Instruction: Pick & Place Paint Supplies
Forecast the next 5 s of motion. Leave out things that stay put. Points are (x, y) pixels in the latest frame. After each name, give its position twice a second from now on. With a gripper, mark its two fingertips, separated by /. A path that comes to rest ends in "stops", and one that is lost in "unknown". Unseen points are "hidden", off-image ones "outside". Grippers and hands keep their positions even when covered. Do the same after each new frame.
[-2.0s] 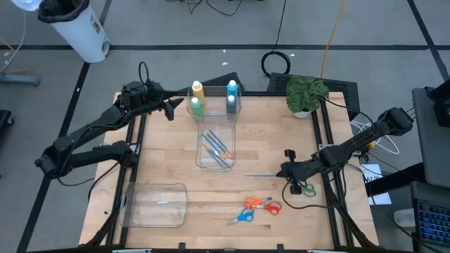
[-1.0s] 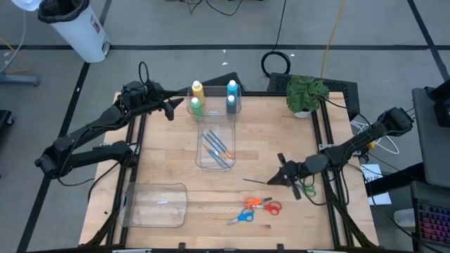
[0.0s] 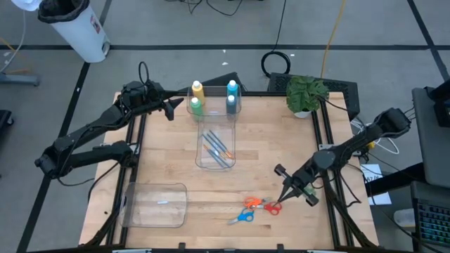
blue paintbrush: (269, 204) (259, 199) (249, 194) (235, 174) (220, 151) (217, 143) (218, 142) (219, 142) (222, 142) (225, 142) (227, 142)
robot's right gripper: (280, 201)/(280, 201) (274, 201)/(274, 201) (253, 194)/(253, 194) (230, 189)/(230, 189) (220, 156)/(220, 156) (223, 153)/(223, 153) (224, 151)/(224, 151) (224, 151)/(224, 151) (224, 152)/(225, 150) (224, 160)/(226, 154) (266, 183)/(264, 176)

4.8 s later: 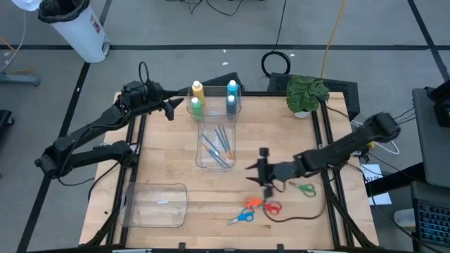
green scissors: (304, 188) (304, 188) (304, 188) (301, 188) (296, 188) (279, 191) (262, 183) (256, 170) (251, 161) (247, 141) (242, 145)
robot's left gripper: (179, 92)/(183, 98) (179, 92)/(183, 98) (179, 92)/(183, 98) (179, 92)/(183, 98) (179, 92)/(183, 98) (179, 92)/(183, 98) (179, 92)/(183, 98) (191, 93)/(194, 95) (223, 133)/(222, 142) (224, 141)/(222, 151) (221, 129)/(223, 137)
robot's right gripper: (244, 177)/(243, 169) (294, 189)/(293, 182) (306, 200)/(306, 194) (305, 188)/(306, 185) (304, 187)/(304, 187) (280, 198)/(280, 198) (264, 188)/(264, 188) (257, 175)/(257, 175) (250, 166)/(250, 166) (243, 144)/(243, 144) (235, 153)/(235, 153)

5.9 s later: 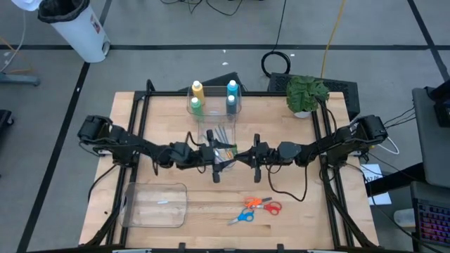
green scissors: (233, 154) (220, 161) (207, 169) (196, 175) hidden hidden hidden (151, 210) stops
robot's left gripper: (237, 147)/(239, 159) (237, 149)/(238, 152) (229, 148)/(229, 149) (195, 179)/(195, 181) (164, 202)/(164, 203) (157, 200)/(159, 207) (182, 198)/(183, 204) (211, 173)/(211, 179) (215, 158)/(216, 164) stops
robot's right gripper: (234, 156)/(234, 156) (234, 157)/(234, 157) (234, 160)/(234, 156) (236, 171)/(235, 161) (236, 171)/(235, 162) (236, 170)/(235, 161) (255, 186)/(253, 176) (276, 202)/(274, 193) (278, 205)/(277, 196) (275, 206)/(274, 197) (282, 190)/(282, 184)

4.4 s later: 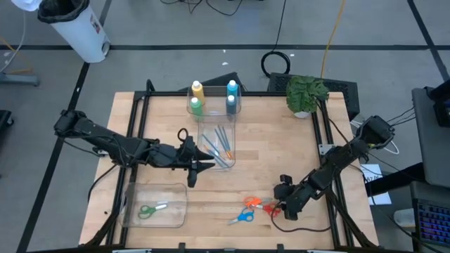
red scissors: (268, 209) (272, 205) (273, 203) (271, 199) (257, 174) (246, 154) (244, 151) (243, 149) (238, 153) (207, 184) (174, 206)
robot's left gripper: (215, 158)/(216, 164) (215, 158)/(216, 164) (215, 158)/(216, 164) (215, 158)/(216, 164) (228, 156)/(232, 168) (233, 148)/(238, 162) (234, 148)/(238, 157) (236, 152)/(237, 155) (232, 152)/(232, 153) (198, 187)/(198, 187) (159, 201)/(159, 201)
robot's right gripper: (275, 208)/(274, 199) (282, 190)/(282, 183) (282, 189)/(282, 188) (279, 192)/(279, 192) (262, 168)/(262, 168) (255, 142)/(255, 142) (254, 142)/(254, 142) (253, 142)/(253, 142) (253, 147)/(255, 144) (259, 157)/(263, 147) (260, 157)/(263, 148)

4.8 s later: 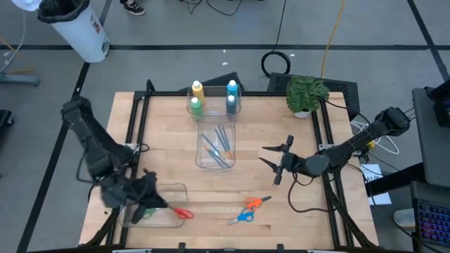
red scissors: (179, 212) (167, 197) (169, 198) stops
orange scissors: (257, 202) (257, 202) (257, 202) (257, 202) (257, 202) (257, 202) (256, 202) (257, 196) (257, 186) (256, 169) (257, 164)
robot's left gripper: (169, 206)/(169, 206) (157, 195)/(157, 195) (157, 196)/(160, 197) (158, 194)/(163, 198) (183, 204)/(183, 210) (201, 179)/(201, 186) (206, 167)/(207, 173) (206, 165)/(207, 171) (217, 162)/(219, 173) (239, 164)/(240, 182) (256, 168)/(256, 183)
robot's right gripper: (260, 157)/(263, 148) (260, 156)/(263, 148) (260, 156)/(263, 148) (259, 158)/(262, 149) (253, 189)/(252, 181) (248, 200)/(246, 192) (252, 195)/(251, 189) (252, 191)/(252, 191) (249, 182)/(249, 182) (257, 160)/(257, 160) (256, 152)/(256, 152)

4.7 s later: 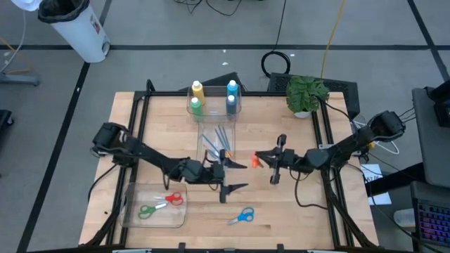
orange scissors: (257, 162) (257, 165) (257, 169) (257, 171) (256, 166) (255, 166) (229, 173) (191, 191) (165, 207) (174, 214) (174, 214)
robot's left gripper: (247, 167)/(248, 184) (256, 168)/(257, 183) (256, 176)/(255, 191) (257, 178)/(255, 193) (258, 168)/(257, 182) (258, 172)/(258, 174) (242, 176)/(242, 177) (193, 199)/(192, 200) (168, 215)/(168, 216) (166, 212)/(166, 218) (179, 209)/(180, 216)
robot's right gripper: (256, 153)/(256, 153) (256, 152)/(256, 152) (256, 159)/(256, 159) (256, 163)/(256, 163) (255, 156)/(255, 156) (255, 156)/(255, 156) (256, 162)/(256, 157) (256, 164)/(257, 157) (256, 164)/(257, 157) (256, 164)/(257, 157) (256, 180)/(255, 171)

